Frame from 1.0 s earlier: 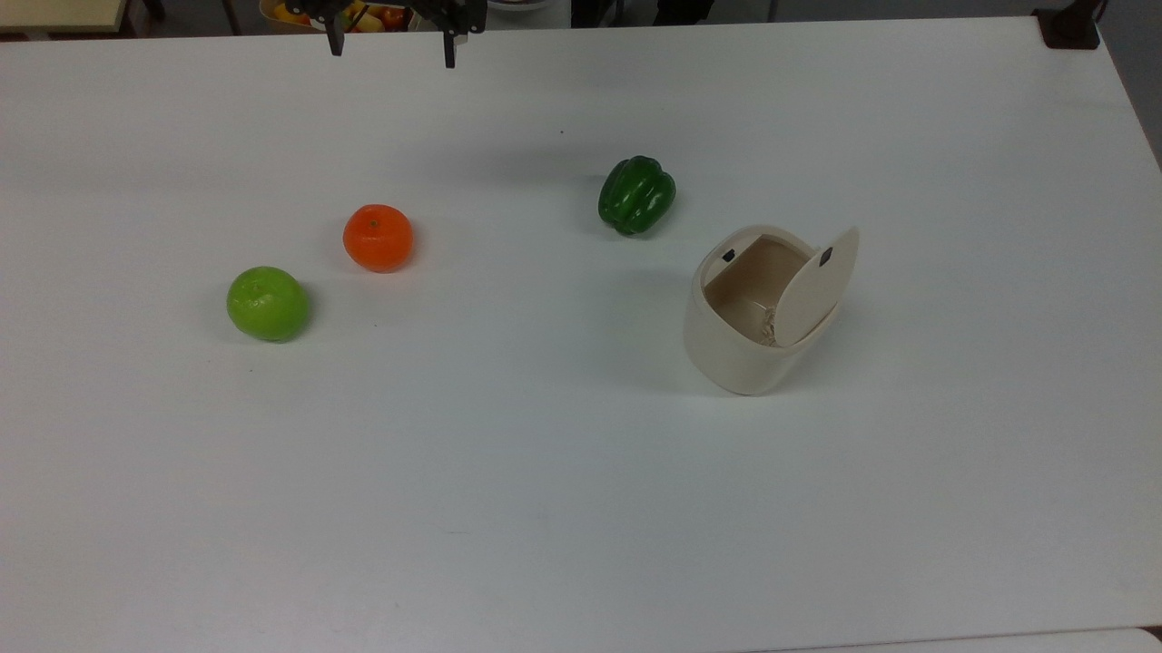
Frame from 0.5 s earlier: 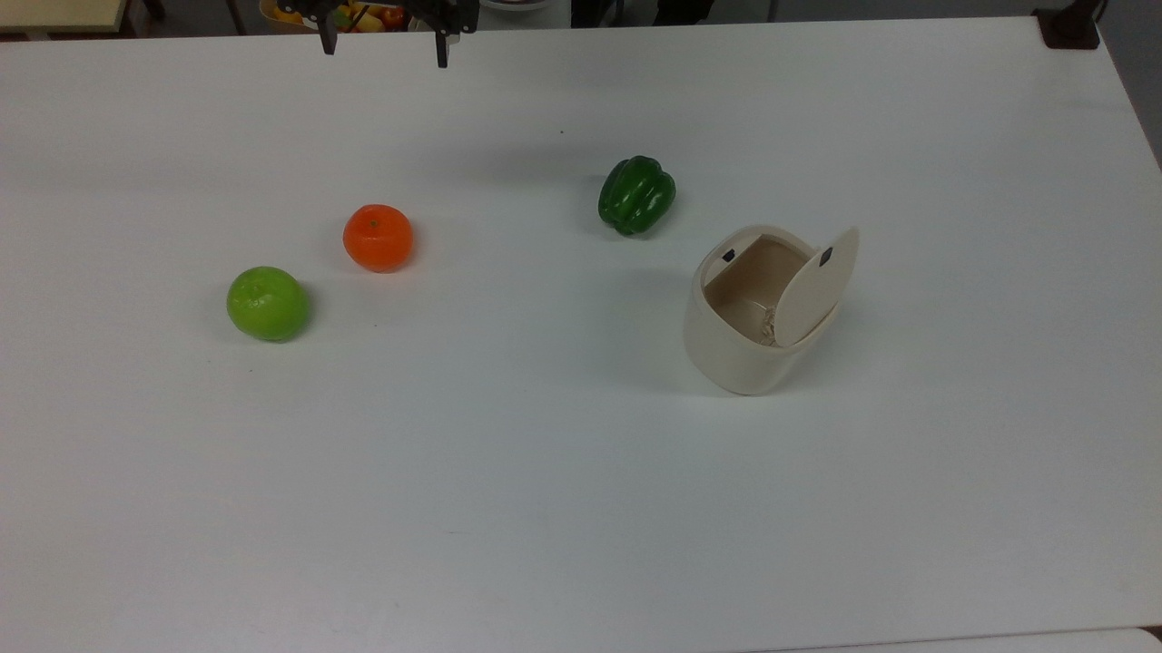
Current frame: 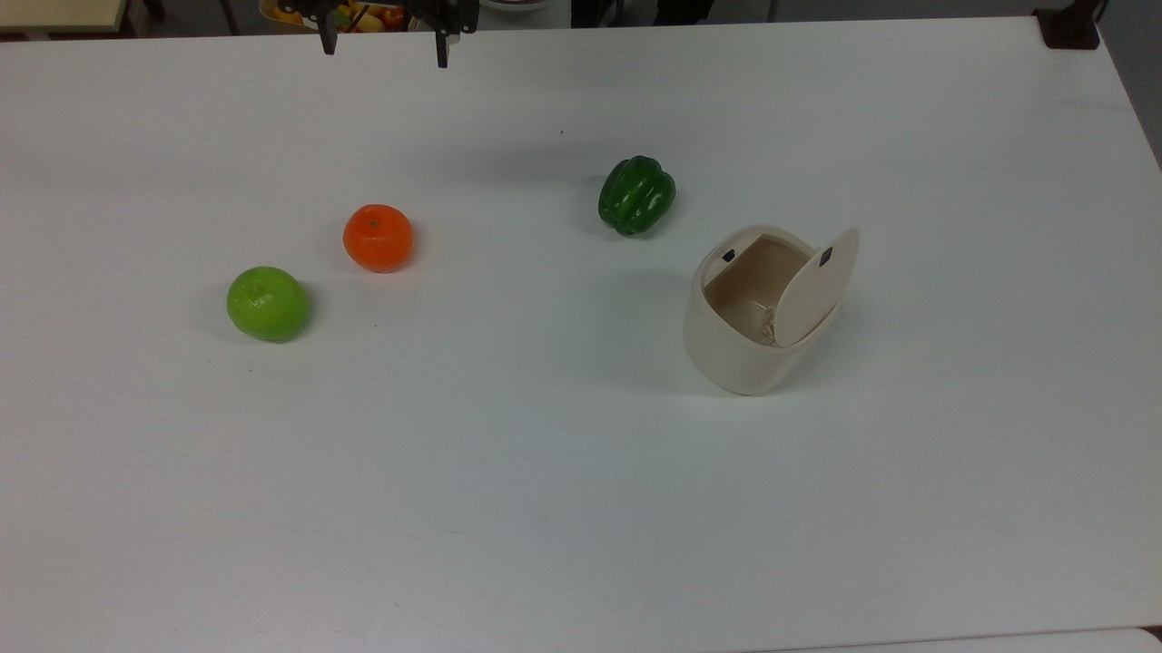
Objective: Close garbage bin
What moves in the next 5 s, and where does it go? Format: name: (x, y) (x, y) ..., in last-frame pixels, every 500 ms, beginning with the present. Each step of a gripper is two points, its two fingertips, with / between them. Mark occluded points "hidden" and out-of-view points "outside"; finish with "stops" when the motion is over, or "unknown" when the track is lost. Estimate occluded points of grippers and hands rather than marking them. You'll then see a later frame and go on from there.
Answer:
white garbage bin lid: (815, 290) (815, 290) (815, 290) (815, 290) (815, 290) (815, 290) (815, 290) (814, 290) (810, 289) (796, 285) (780, 283)
gripper: (340, 49)/(441, 62) (359, 59)/(425, 67) (392, 67)/(393, 67) (420, 98)/(422, 98) (576, 165)/(577, 165) (724, 226)/(725, 226) (827, 269)/(828, 269) (864, 278)/(865, 278) (839, 273)/(840, 273) (807, 266)/(808, 265) (763, 272)/(763, 272)

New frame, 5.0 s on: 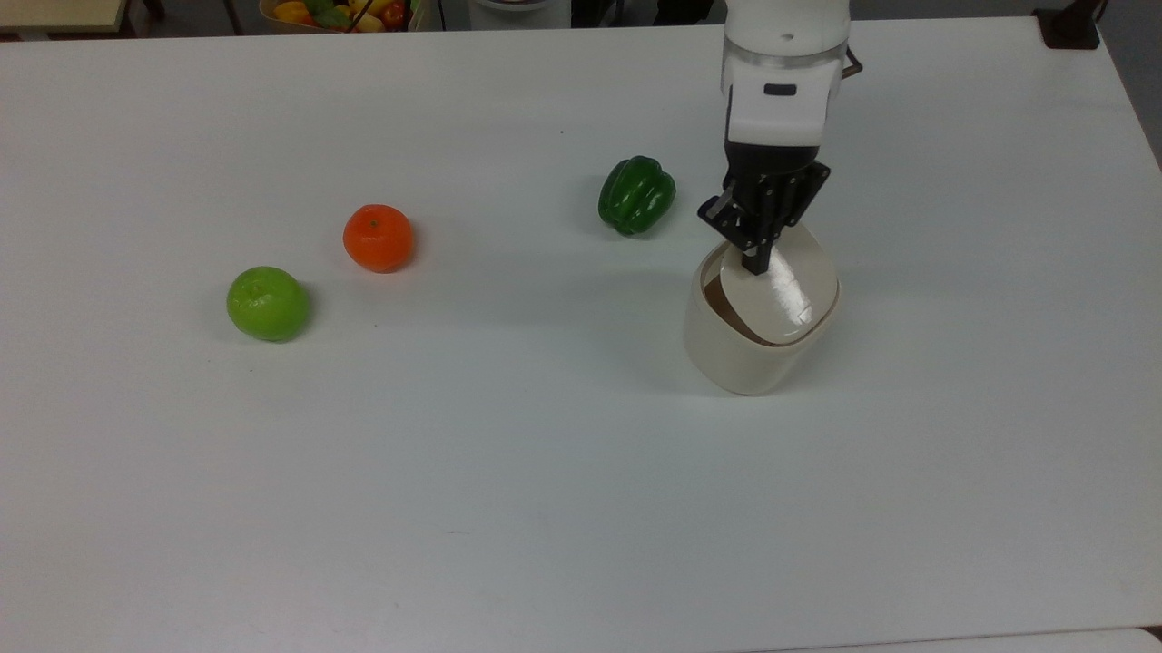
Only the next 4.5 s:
gripper: (757, 272)/(758, 272) (739, 267)/(740, 267) (735, 264)/(735, 263) (734, 267)/(734, 266) (734, 267)/(734, 266) (731, 259)/(732, 259) (627, 173)/(627, 173) (467, 97)/(468, 97) (379, 52)/(423, 55) (319, 32)/(421, 43)

